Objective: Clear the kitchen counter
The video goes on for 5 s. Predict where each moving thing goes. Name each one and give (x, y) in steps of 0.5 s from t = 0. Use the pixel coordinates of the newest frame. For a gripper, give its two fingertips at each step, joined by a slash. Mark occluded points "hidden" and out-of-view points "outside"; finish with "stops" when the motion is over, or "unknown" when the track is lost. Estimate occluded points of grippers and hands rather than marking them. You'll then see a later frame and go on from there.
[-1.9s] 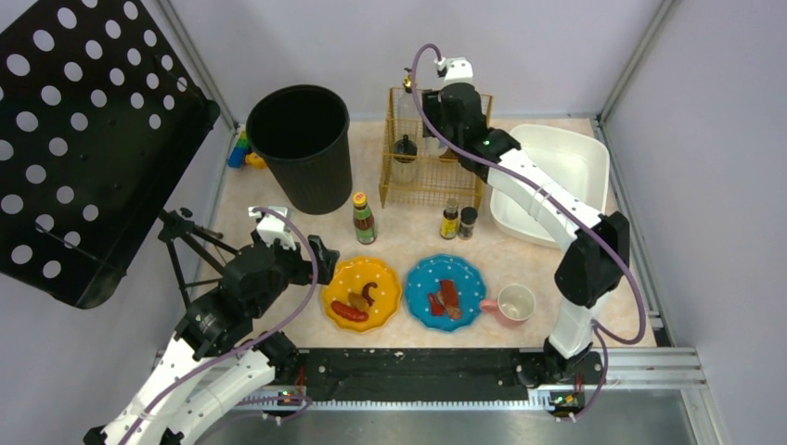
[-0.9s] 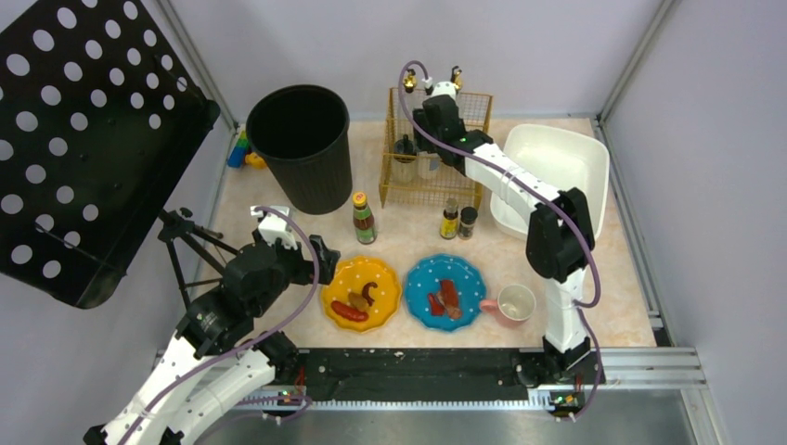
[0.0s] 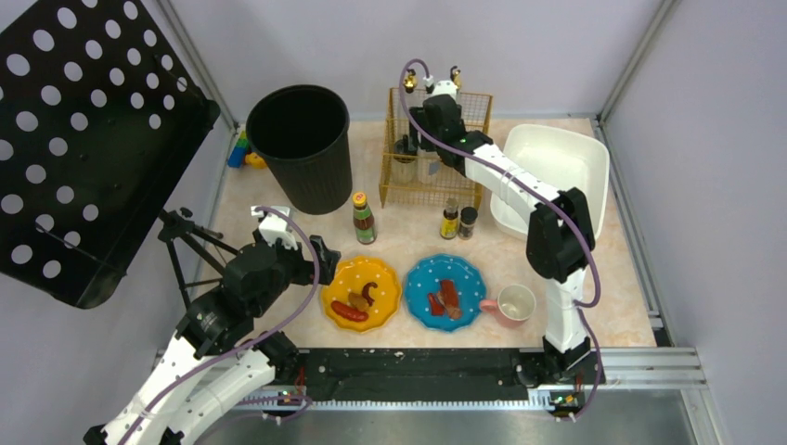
green-label sauce bottle with yellow cap: (364, 219) (364, 219) (364, 219) (364, 219) (364, 219) (363, 219) (373, 216) (397, 178) (457, 133) (463, 128) (464, 142)
robot's left gripper: (301, 247)/(337, 252) (301, 247)/(337, 252) (286, 246)/(323, 248) stops
robot's right gripper: (415, 137)/(442, 135) (418, 130)/(447, 127) (380, 163)/(409, 153) (349, 204)/(375, 190) (345, 209)/(368, 195) (352, 205)/(362, 199) (359, 205)/(369, 199) (389, 162)/(402, 156) (457, 107)/(471, 104) (462, 101)/(475, 99) (464, 114)/(476, 113)

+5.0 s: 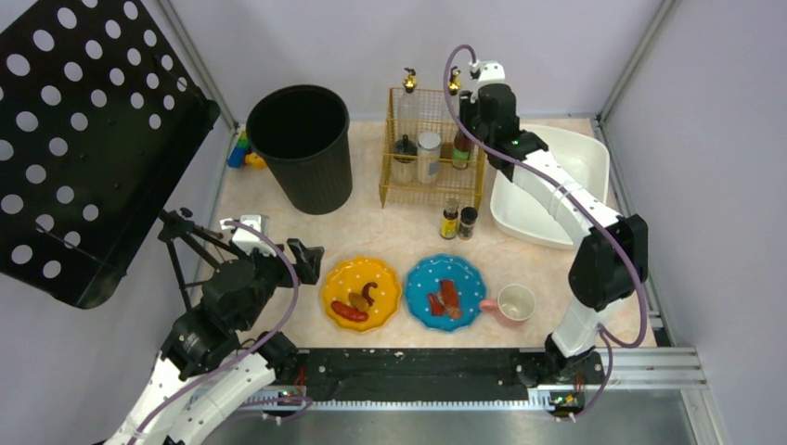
green-label sauce bottle with yellow cap: (464, 143) (457, 158) (453, 156) (453, 156) (453, 156) (453, 156) (453, 156) (453, 156) (453, 156) hidden (453, 156)
small yellow-label bottle: (450, 220) (450, 220) (450, 220) (450, 220) (450, 220) (450, 220) (448, 220) (445, 220) (431, 209) (414, 169) (403, 167)
robot's left gripper: (283, 246)/(320, 247) (283, 246)/(320, 247) (283, 246)/(320, 247) (283, 246)/(321, 247) (284, 246)/(321, 248) (283, 246)/(320, 248) (284, 246)/(321, 248) (284, 246)/(321, 248) (284, 246)/(321, 248) (285, 246)/(320, 248) (302, 248)/(302, 248)
robot's right gripper: (463, 117)/(475, 116) (457, 134)/(468, 133) (446, 131)/(471, 129) (453, 132)/(482, 129) (440, 191)/(468, 185) (441, 199)/(467, 194) (439, 201)/(460, 197) (444, 201)/(452, 200) (426, 202)/(435, 200) (413, 146)/(423, 143) (398, 152)/(407, 149)

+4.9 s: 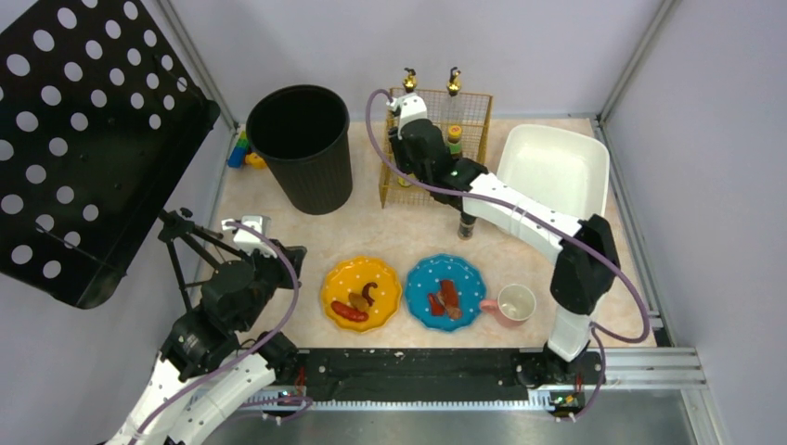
robot's left gripper: (303, 248)/(303, 248) (262, 252)/(262, 252) (253, 253)/(262, 251) (244, 254)/(273, 249) (243, 254)/(277, 248) (259, 251)/(294, 247) (284, 249)/(320, 251) stops
robot's right gripper: (398, 150)/(408, 147) (393, 160)/(402, 156) (388, 163)/(397, 160) (385, 162)/(397, 158) (389, 155)/(415, 148) (433, 175)/(466, 168) (468, 211)/(500, 209) (458, 216)/(489, 215) (457, 217)/(481, 217) (462, 217)/(477, 216) (452, 203)/(467, 200)

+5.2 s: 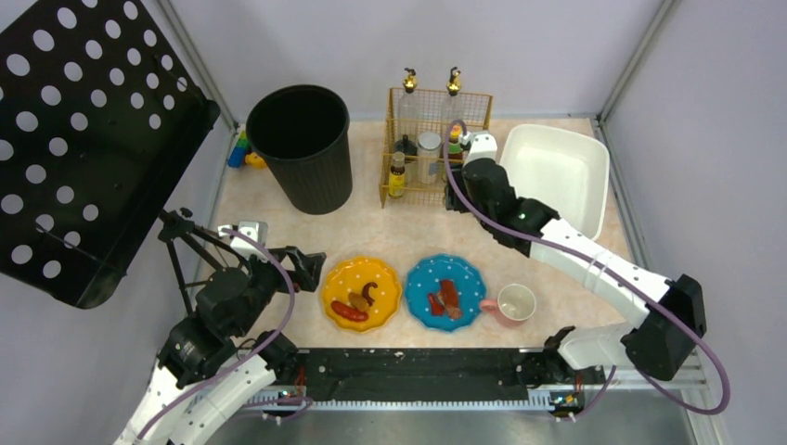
black-lid pepper shaker: (456, 198) hidden hidden (423, 183) (426, 179) stops
robot's left gripper: (286, 249)/(322, 253) (286, 249)/(321, 253) (286, 249)/(321, 253) (286, 249)/(321, 252) (285, 249)/(321, 252) (285, 249)/(321, 251) (291, 250)/(326, 251) (304, 268)/(335, 258) (309, 297)/(335, 282) (315, 310)/(331, 299) (317, 310)/(329, 299)
robot's right gripper: (449, 188)/(465, 186) (431, 168)/(447, 165) (425, 171)/(440, 169) (421, 179)/(435, 177) (414, 179)/(439, 175) (429, 159)/(458, 155) (426, 215)/(452, 207) (403, 252)/(425, 241) (387, 262)/(405, 252) (385, 269)/(396, 262) (384, 270)/(393, 264)

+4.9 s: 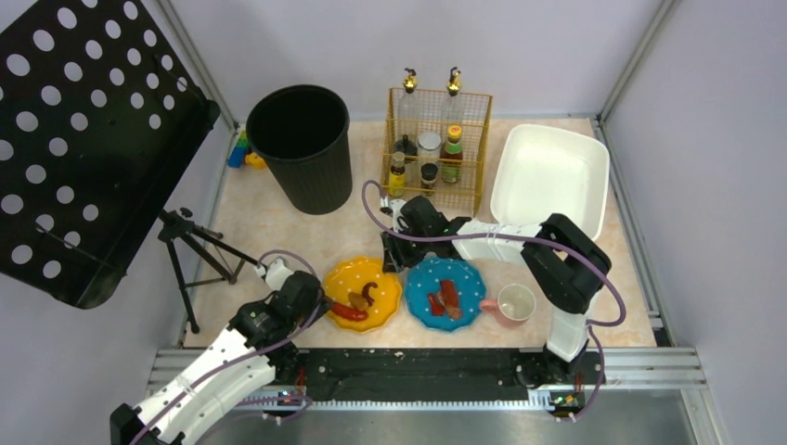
yellow dotted plate with food: (362, 294) (362, 294) (362, 294) (362, 291) (365, 285) (369, 276) (373, 268) (377, 262) stops
robot's left gripper: (318, 309)/(329, 300) (316, 306)/(323, 299) (318, 310)/(323, 305) (324, 308)/(325, 307) (327, 303)/(329, 302) (332, 292)/(334, 291) (338, 282)/(339, 281) (343, 275)/(344, 274) stops
robot's right gripper: (384, 270)/(393, 264) (384, 269)/(393, 264) (383, 269)/(393, 263) (384, 271)/(393, 265) (385, 273)/(394, 267) (390, 263)/(400, 259) (394, 255)/(404, 252) (399, 252)/(409, 249) (401, 250)/(414, 247) (405, 249)/(418, 246) (399, 250)/(411, 247)

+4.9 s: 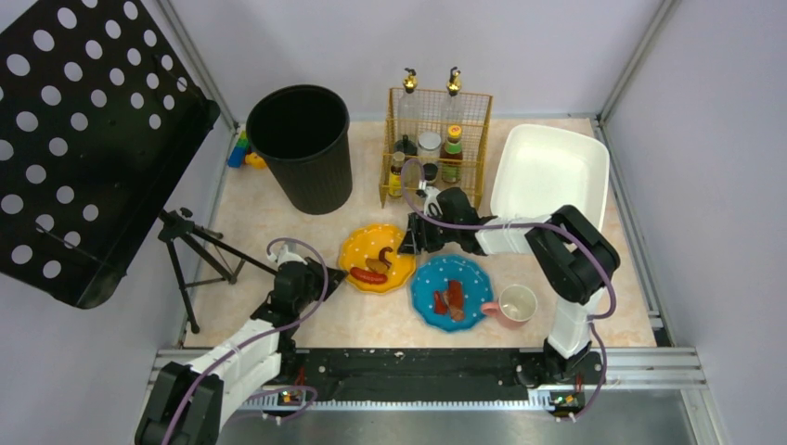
robot's left gripper: (345, 273)/(346, 272) (345, 273)/(345, 272) (344, 269)/(344, 268) (342, 269)/(343, 268) (338, 271)/(339, 270) (337, 272)/(338, 271) (337, 272)/(338, 271) (336, 276)/(337, 275) (336, 284)/(343, 278) (334, 289)/(343, 281) (329, 284)/(339, 276)
robot's right gripper: (399, 250)/(411, 247) (399, 250)/(408, 247) (399, 248)/(406, 246) (398, 247)/(404, 245) (396, 248)/(400, 247) (390, 243)/(395, 243) (381, 257)/(386, 258) (380, 257)/(384, 258) (380, 265)/(383, 267) stops

